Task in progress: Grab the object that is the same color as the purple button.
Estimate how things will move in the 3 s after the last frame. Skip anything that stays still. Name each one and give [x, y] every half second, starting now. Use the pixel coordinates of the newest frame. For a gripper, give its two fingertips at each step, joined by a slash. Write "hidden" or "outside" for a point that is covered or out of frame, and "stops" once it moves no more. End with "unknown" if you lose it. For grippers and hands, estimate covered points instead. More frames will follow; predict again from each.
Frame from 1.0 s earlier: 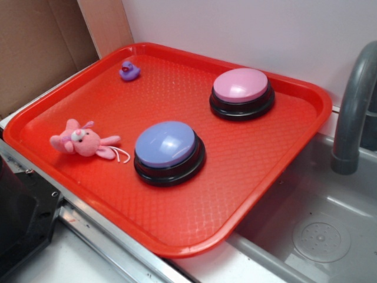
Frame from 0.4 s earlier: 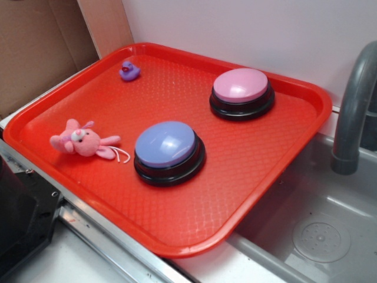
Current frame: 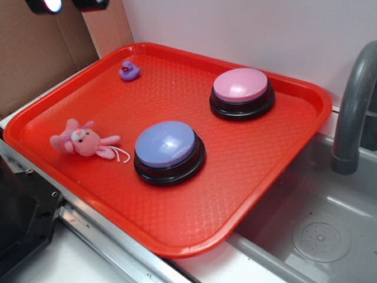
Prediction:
purple rubber duck: [130, 71] [130, 71] [130, 71] [130, 71] [130, 72] [113, 69] [100, 41]
robot's right gripper: [60, 16]/[97, 12] [92, 33]/[129, 30] [99, 48]/[133, 52] [106, 68]/[138, 73] [121, 73]/[149, 77] [108, 80]/[130, 83] [93, 11]/[115, 16]

